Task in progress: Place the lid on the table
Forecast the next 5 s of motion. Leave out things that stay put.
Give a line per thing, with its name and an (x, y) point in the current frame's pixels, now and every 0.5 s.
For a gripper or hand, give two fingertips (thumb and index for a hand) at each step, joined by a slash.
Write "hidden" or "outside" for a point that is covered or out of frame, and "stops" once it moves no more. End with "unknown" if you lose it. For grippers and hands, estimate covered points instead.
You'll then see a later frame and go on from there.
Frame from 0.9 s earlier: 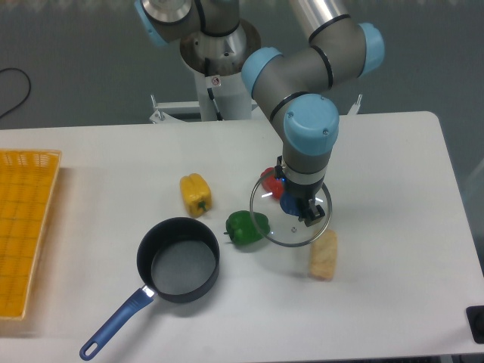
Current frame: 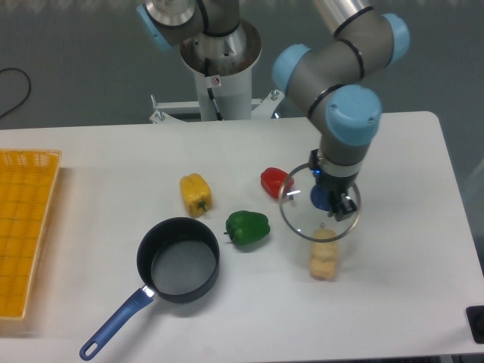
glass lid with blue knob: (319, 203) (350, 205) (369, 214) (375, 223) (380, 222) (381, 225) (382, 228) (381, 231) (381, 233) stops
dark saucepan with blue handle: (169, 269) (169, 269) (169, 269) (169, 269) (175, 265) (186, 255) (190, 252) stops
human hand: outside outside outside (128, 341)/(92, 308) (133, 327)/(119, 309) (146, 318)/(129, 294) outside outside outside outside outside
gripper: (332, 213)/(320, 189) (363, 216)/(352, 193) (381, 224)/(371, 201) (387, 235)/(377, 212) (392, 233)/(381, 210) (393, 236)/(383, 214) (393, 238)/(383, 216) (392, 241)/(382, 219) (393, 242)/(383, 220) stops

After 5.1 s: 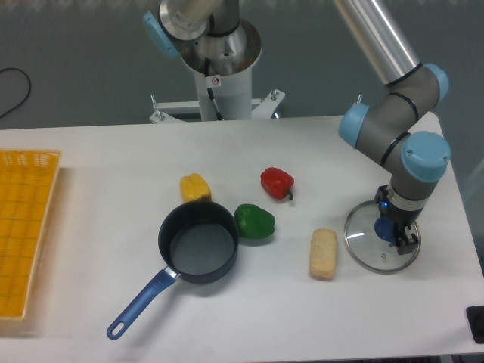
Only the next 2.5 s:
gripper: (394, 245)/(384, 223) (394, 246)/(383, 222) (397, 249)/(382, 216) (398, 239)/(381, 205) (375, 216)/(360, 181) (357, 215)/(344, 179)

